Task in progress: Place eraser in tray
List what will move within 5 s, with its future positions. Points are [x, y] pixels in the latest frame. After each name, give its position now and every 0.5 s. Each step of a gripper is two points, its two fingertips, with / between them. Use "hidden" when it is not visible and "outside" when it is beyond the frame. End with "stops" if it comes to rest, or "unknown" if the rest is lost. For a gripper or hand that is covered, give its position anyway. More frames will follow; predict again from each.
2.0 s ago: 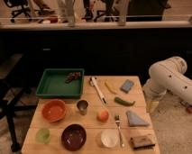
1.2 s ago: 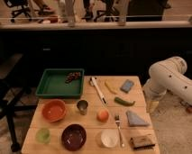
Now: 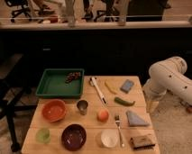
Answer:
robot's right gripper: [148, 112]/[143, 91] [148, 112]/[143, 90] [148, 112]/[143, 90] [148, 112]/[143, 90] [152, 119]/[145, 96] [157, 131]/[150, 107] [157, 142]/[152, 116] [151, 147]/[146, 122] [149, 151]/[143, 126] outside/[146, 130] [150, 150]/[148, 138]

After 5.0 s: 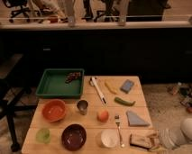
wooden block eraser: [141, 142] [143, 144] [145, 131] [142, 120] [135, 112] [133, 110] [132, 109] [122, 103] [114, 98] [107, 96] [100, 93]
robot's right gripper: [150, 150]/[148, 138] [152, 145]/[151, 144] [156, 138]/[156, 137] [152, 121]/[152, 119] [145, 113]/[144, 112] [142, 111]/[141, 110] [141, 111]/[141, 110] [131, 103]/[131, 102] [123, 98]/[123, 97] [116, 96]/[116, 95] [108, 92]/[108, 91]

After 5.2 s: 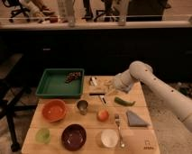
wooden block eraser: [97, 91] [91, 88] [91, 88] [84, 86] [76, 84] [72, 84] [68, 85] [66, 85] [64, 85] stops
robot's right gripper: [105, 91]/[105, 90] [99, 88]/[99, 87] [99, 88]/[99, 87] [93, 87]/[93, 86] [83, 84]/[83, 83] [79, 84]/[79, 83] [76, 86]/[76, 85] [72, 87]/[73, 86] [71, 86]/[71, 85] [70, 86]/[70, 84] [70, 90]/[70, 80]

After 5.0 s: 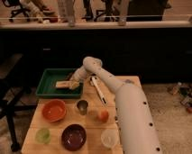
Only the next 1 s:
wooden block eraser: [63, 85] [64, 87] [65, 88]

